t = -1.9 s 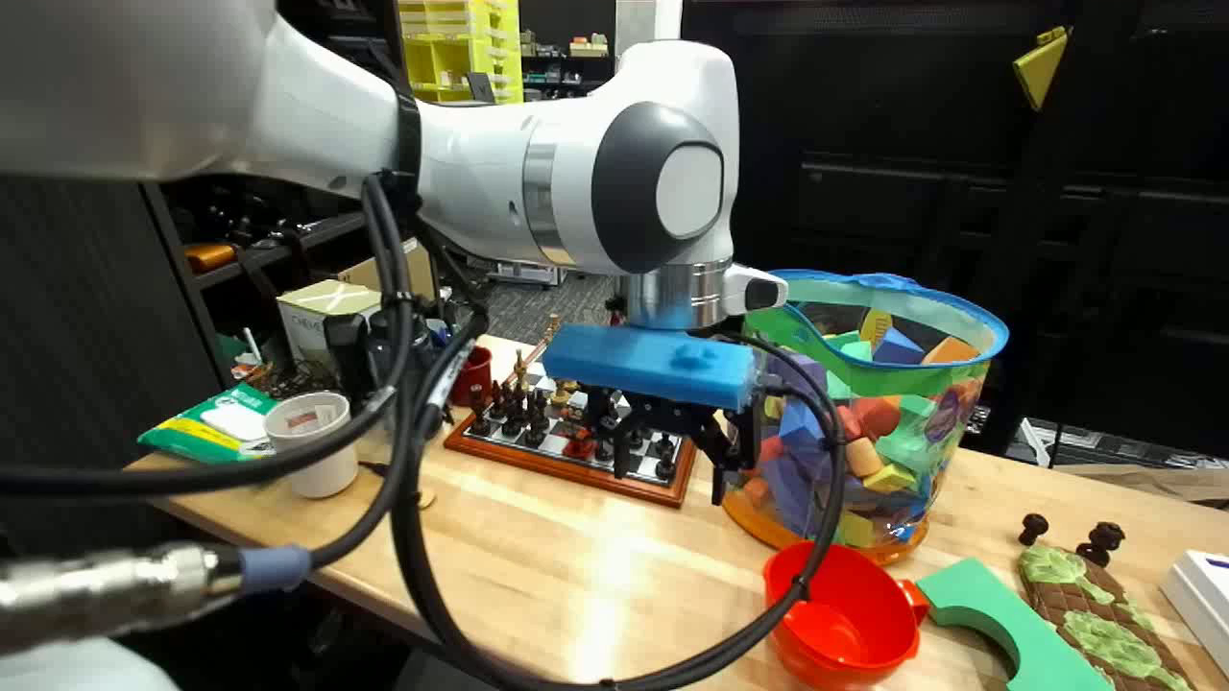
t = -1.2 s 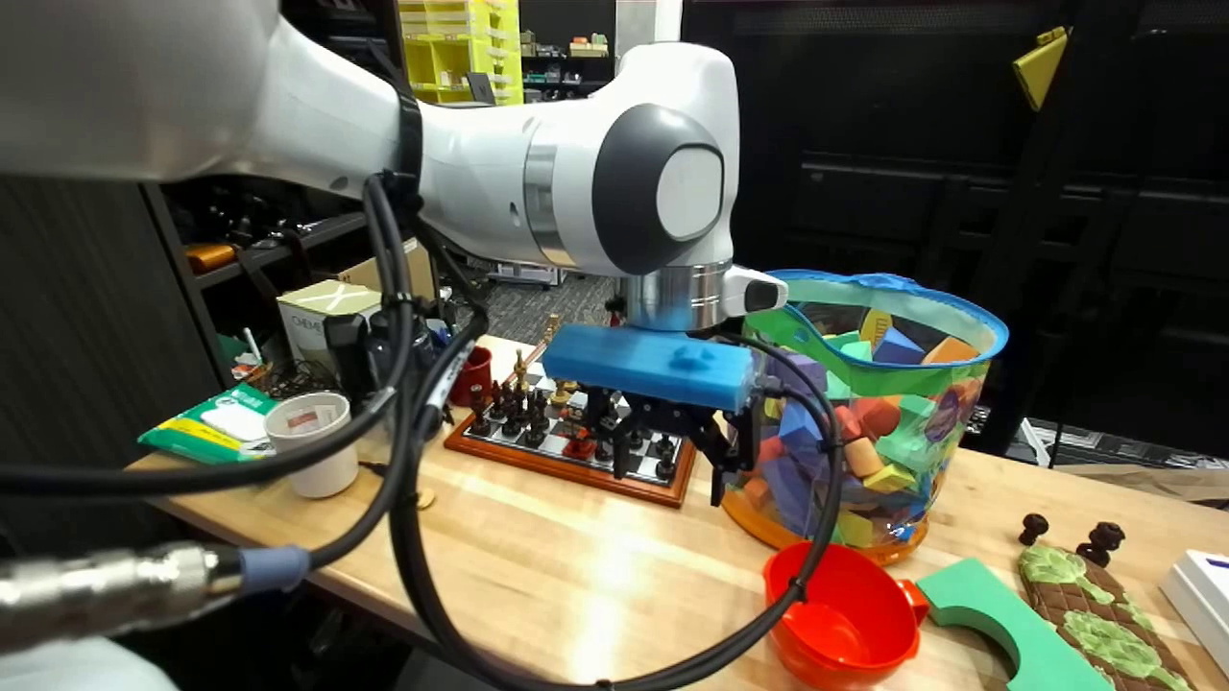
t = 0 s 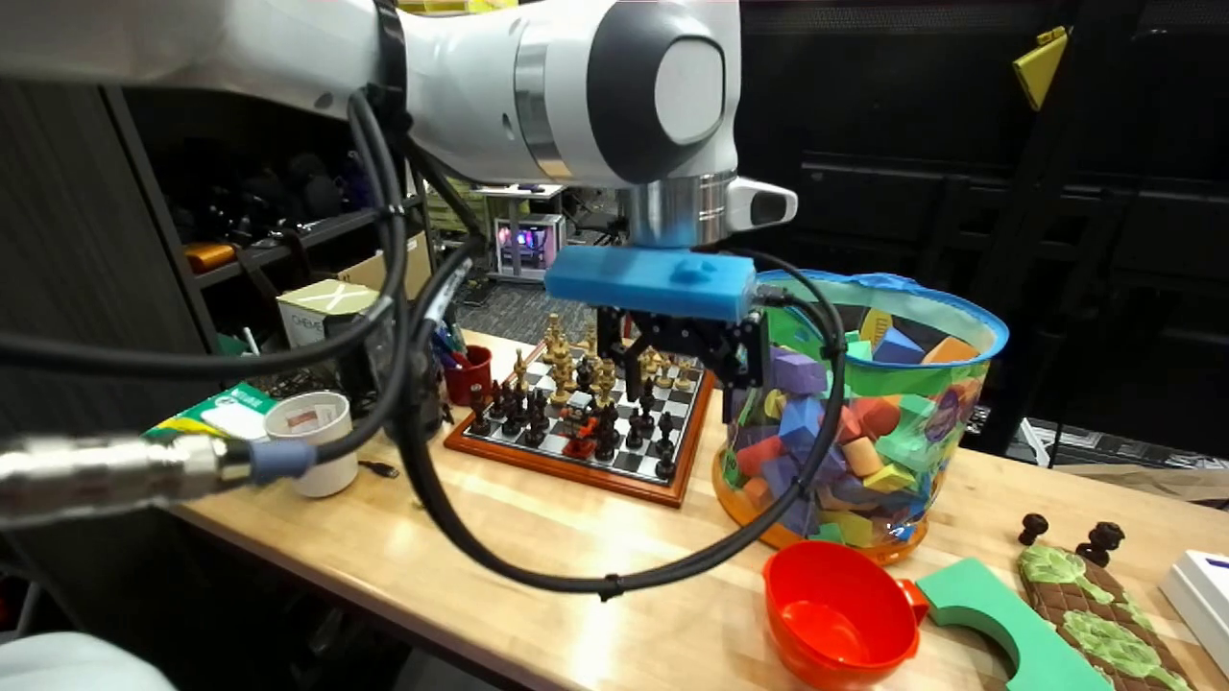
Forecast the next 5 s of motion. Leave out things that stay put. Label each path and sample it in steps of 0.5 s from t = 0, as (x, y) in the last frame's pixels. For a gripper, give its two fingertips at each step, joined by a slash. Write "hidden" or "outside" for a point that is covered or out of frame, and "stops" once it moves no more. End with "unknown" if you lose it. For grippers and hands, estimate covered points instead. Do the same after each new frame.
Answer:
gripper: (726, 423)/(640, 404) (742, 335)/(655, 318) (743, 273)/(656, 256) (755, 191)/(667, 175) (761, 143)/(679, 131) (785, 129)/(707, 120) (841, 126)/(761, 111) (877, 130)/(796, 111) stops

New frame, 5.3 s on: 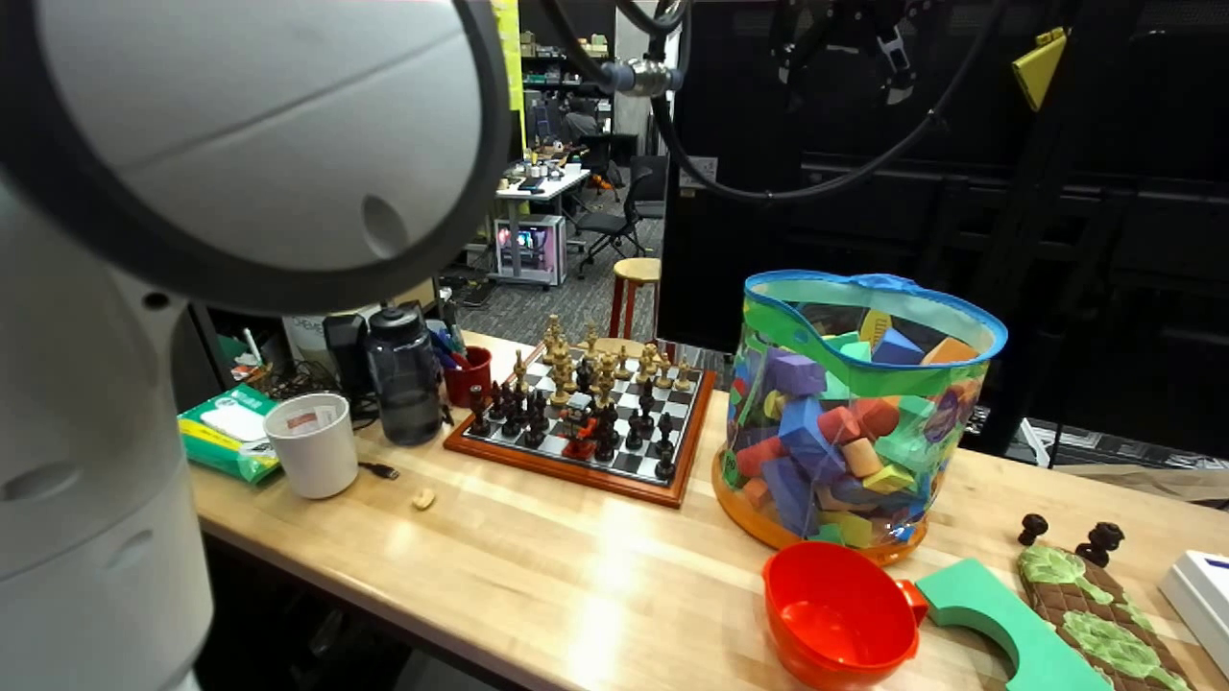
gripper: (876, 132)/(795, 113) (873, 134)/(793, 115) (866, 150)/(786, 133) (858, 189)/(783, 171) (849, 249)/(780, 227) (857, 279)/(789, 255) (851, 305)/(786, 280) (840, 321)/(777, 296) (835, 345)/(774, 319) (825, 358)/(768, 332) (850, 365)/(793, 336)

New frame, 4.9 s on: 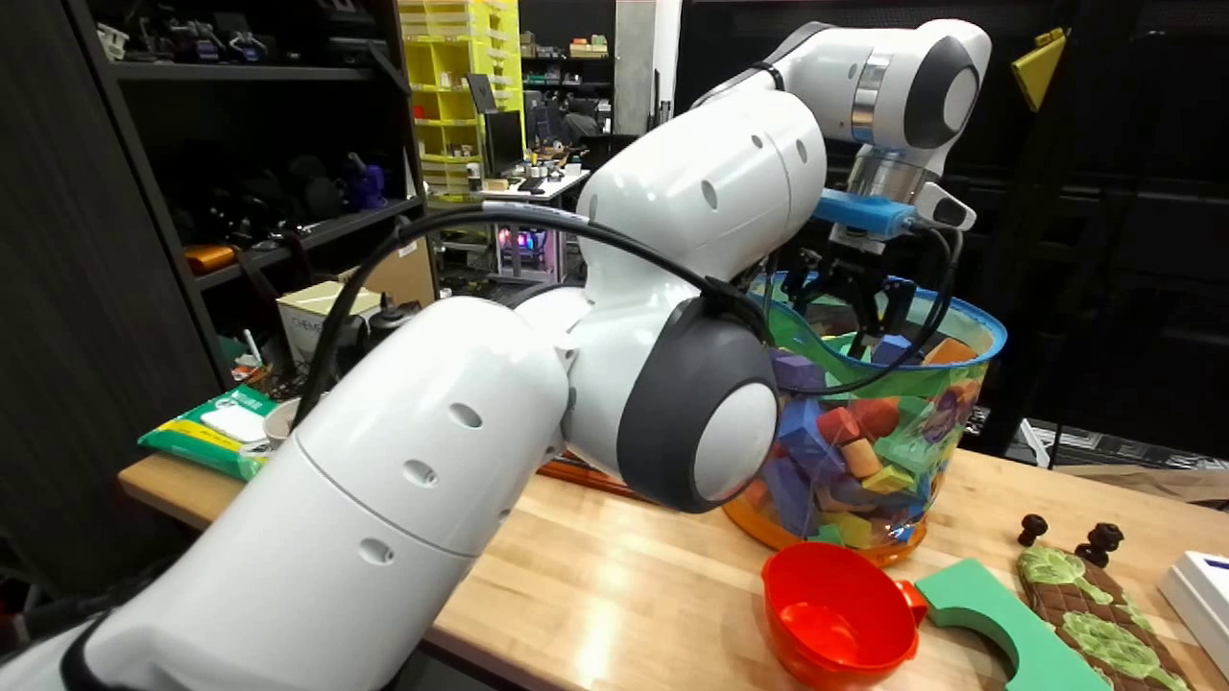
gripper: (846, 362)/(789, 334) (850, 377)/(795, 347) (836, 390)/(783, 361) (822, 387)/(770, 360) (812, 382)/(761, 360) (810, 392)/(761, 371) (802, 397)/(759, 378) stops

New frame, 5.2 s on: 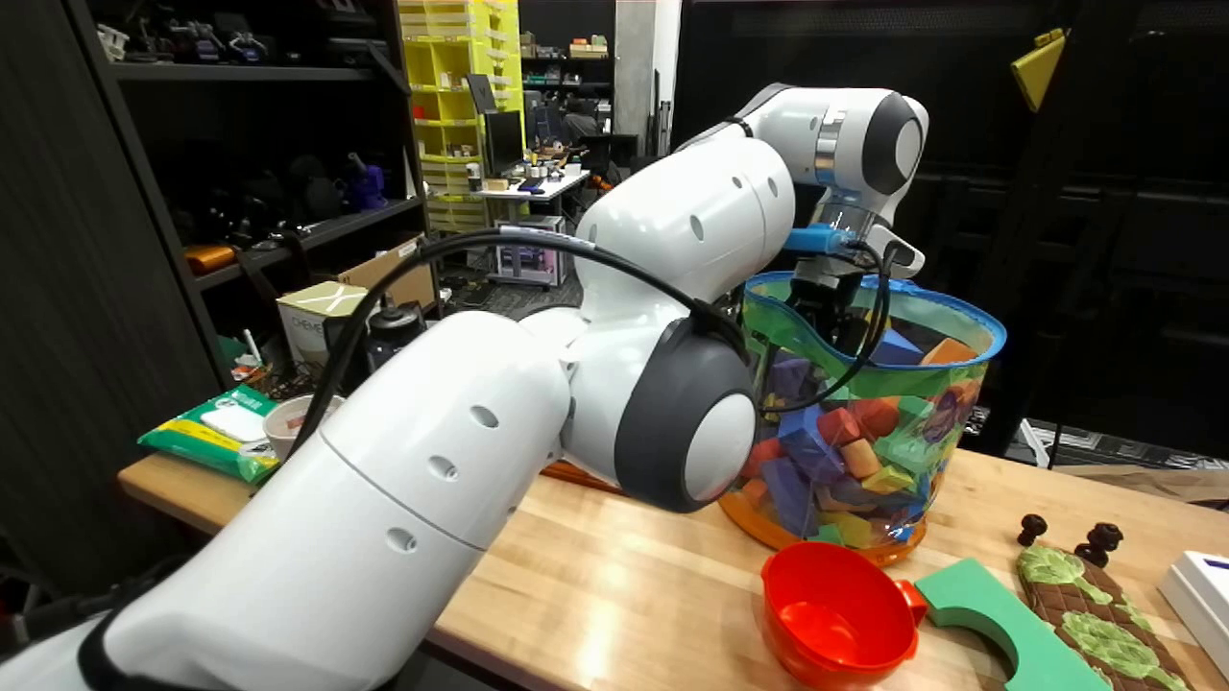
gripper: (802, 397)/(758, 378) (802, 397)/(758, 378) (817, 402)/(762, 385) (845, 394)/(778, 392) (817, 409)/(768, 387) stops

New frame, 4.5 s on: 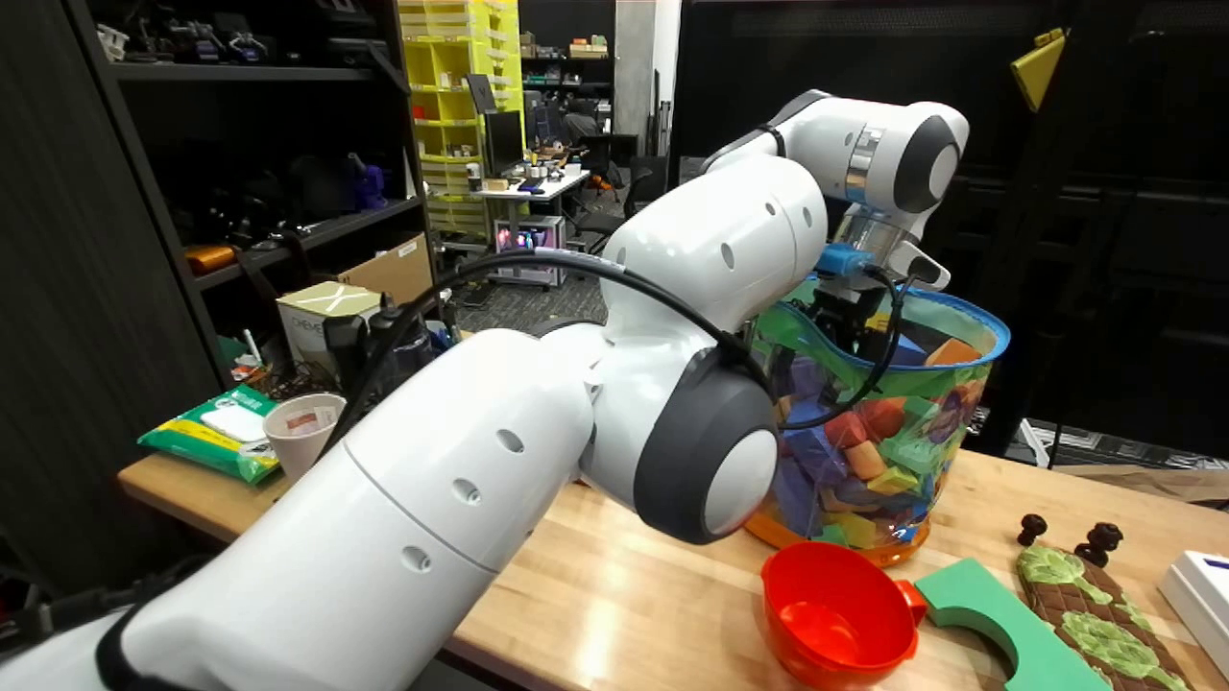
purple foam block: (805, 378) (805, 378) (805, 378) (808, 375) (810, 373) (812, 374) (812, 374) (812, 374) (811, 373) (823, 354) (841, 328)
gripper: (820, 405)/(777, 377) (820, 406)/(777, 379) (817, 408)/(776, 381) (808, 404)/(779, 385) (814, 402)/(786, 384) (824, 402)/(787, 380) (828, 403)/(787, 377) (828, 403)/(787, 377) (823, 405)/(787, 382) (818, 401)/(792, 385) (829, 398)/(802, 382)

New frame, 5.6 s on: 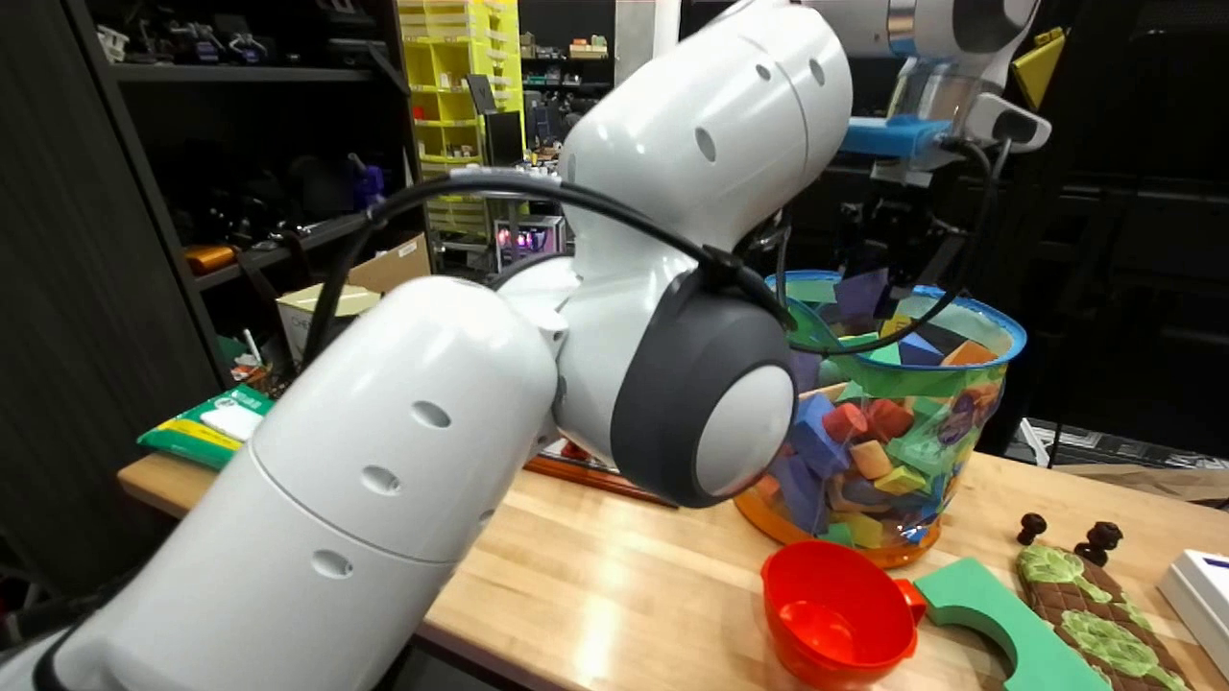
purple foam block: (862, 298) (929, 312) (996, 326) (1058, 340) hidden hidden hidden hidden hidden hidden hidden
gripper: (878, 319)/(844, 303) (906, 274)/(868, 258) (1005, 319)/(959, 291) (1044, 385)/(1001, 344) (1028, 401)/(993, 359) (1098, 435)/(1068, 387) (1134, 450)/(1110, 400) (1208, 461)/(1195, 412) outside (1197, 523)/(1192, 480) (1159, 553)/(1156, 513)

